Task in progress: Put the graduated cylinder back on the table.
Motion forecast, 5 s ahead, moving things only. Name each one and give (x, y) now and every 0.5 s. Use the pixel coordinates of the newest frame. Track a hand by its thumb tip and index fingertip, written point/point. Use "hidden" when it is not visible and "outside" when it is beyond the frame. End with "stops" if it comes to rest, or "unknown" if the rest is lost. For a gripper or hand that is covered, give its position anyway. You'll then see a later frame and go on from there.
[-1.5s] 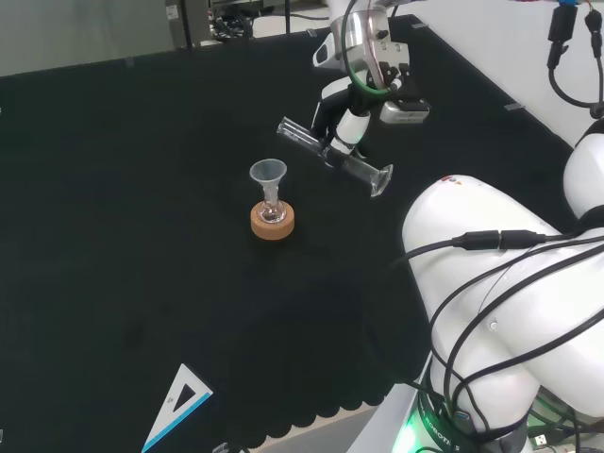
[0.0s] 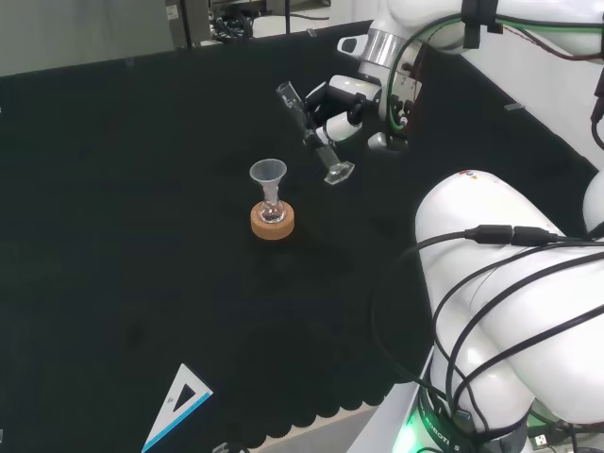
clear glass graduated cylinder: (312, 132) (304, 131) (296, 129) (290, 129) (293, 135) (296, 136) (301, 136) (303, 136) (302, 135) (302, 135) (303, 130)
five-fingered robot hand: (309, 141)/(297, 112) (300, 140)/(292, 110) (291, 139)/(287, 108) (284, 139)/(283, 108) (286, 144)/(286, 114) (289, 145)/(291, 116) (294, 145)/(297, 116) (296, 144)/(299, 117) (296, 143)/(298, 118) (296, 143)/(297, 119) (301, 136)/(296, 115)

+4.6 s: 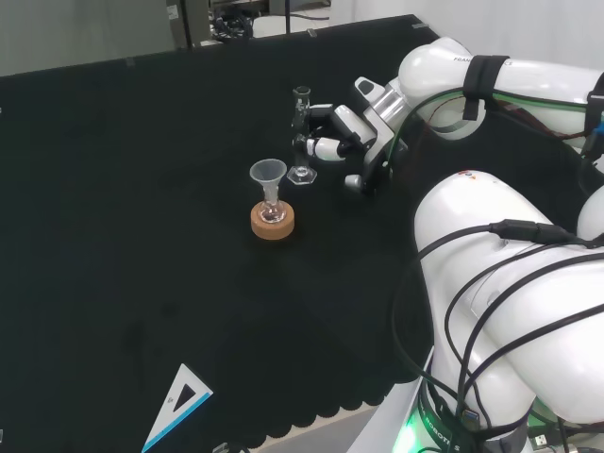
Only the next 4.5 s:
clear glass graduated cylinder: (302, 135) (304, 128) (306, 124) (306, 123) (300, 124) (295, 125) (299, 124) stops
five-fingered robot hand: (296, 143)/(297, 119) (302, 135)/(296, 114) (307, 129)/(296, 111) (306, 128)/(295, 110) (308, 127)/(295, 109) (313, 121)/(299, 106) (318, 114)/(306, 98) (332, 96)/(320, 78) (347, 69)/(333, 49) (363, 42)/(346, 21)

